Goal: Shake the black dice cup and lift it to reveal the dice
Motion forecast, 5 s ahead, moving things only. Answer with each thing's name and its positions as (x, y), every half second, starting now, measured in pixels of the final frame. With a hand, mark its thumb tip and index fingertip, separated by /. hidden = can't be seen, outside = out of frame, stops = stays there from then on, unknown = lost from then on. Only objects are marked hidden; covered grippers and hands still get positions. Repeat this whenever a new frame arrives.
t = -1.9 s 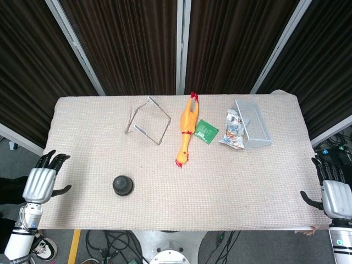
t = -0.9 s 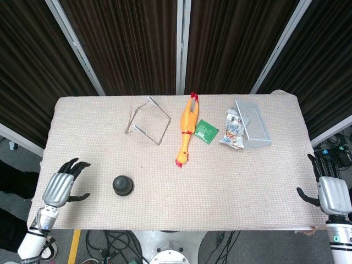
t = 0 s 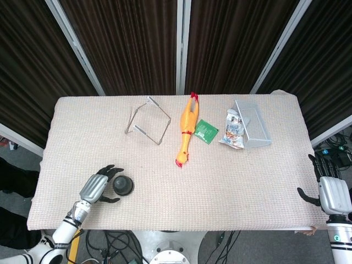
black dice cup cover: (122, 185) (122, 185) (122, 185) (122, 185) (122, 184) (121, 181) (121, 149) (118, 133) (104, 117) (106, 139) (114, 144)
black round dice tray: (124, 186) (124, 186) (124, 186) (124, 186) (124, 185) (123, 182) (123, 150) (120, 134) (106, 117) (108, 140) (114, 146)
left robot hand: (119, 199)/(123, 169) (123, 200)/(128, 170) (124, 199)/(129, 170) (125, 198)/(129, 171) (125, 196)/(129, 171) (124, 194)/(128, 171) (126, 163)/(128, 138) (124, 147)/(124, 123) (114, 130)/(106, 104) (111, 151)/(110, 127) (117, 157)/(119, 133)

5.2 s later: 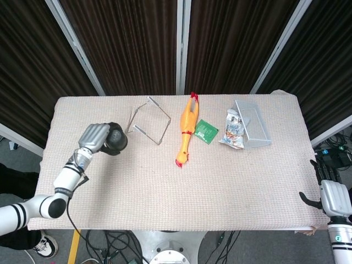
black dice cup cover: (115, 139) (134, 148) (106, 131) (141, 147) (120, 128) (146, 165) (118, 146) (138, 178) (121, 151) (123, 161) (138, 179)
black round dice tray: (116, 142) (134, 151) (107, 135) (142, 148) (121, 131) (148, 166) (119, 148) (140, 179) (122, 153) (125, 163) (140, 180)
left robot hand: (119, 152)/(120, 128) (134, 163)/(140, 137) (111, 145)/(109, 121) (141, 161)/(148, 135) (125, 141)/(124, 116) (147, 180)/(154, 153) (122, 160)/(123, 135) (139, 192)/(146, 166) (125, 165)/(126, 140) (127, 175)/(129, 150) (140, 192)/(145, 168)

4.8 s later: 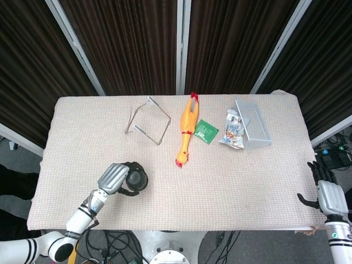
black dice cup cover: (136, 179) (142, 179) (146, 180) (147, 180) (147, 180) (147, 180) (147, 179) (144, 174) (131, 160) (129, 162) (129, 163)
black round dice tray: (137, 180) (144, 180) (147, 181) stops
left robot hand: (138, 193)/(142, 168) (144, 192)/(148, 168) (145, 192)/(152, 163) (144, 191)/(153, 159) (144, 191)/(152, 162) (145, 191)/(152, 170) (145, 189)/(153, 170) (142, 186)/(149, 165) (129, 172)/(135, 151) (125, 169)/(130, 141) (106, 152)/(103, 122)
right robot hand: (298, 194)/(308, 163) (299, 194)/(309, 162) (299, 194)/(309, 162) (299, 194)/(309, 162) (299, 194)/(309, 162) (300, 194)/(310, 163) (300, 194)/(310, 163) (299, 194)/(309, 163) (299, 192)/(309, 161) (301, 190)/(313, 159) (301, 189)/(313, 158)

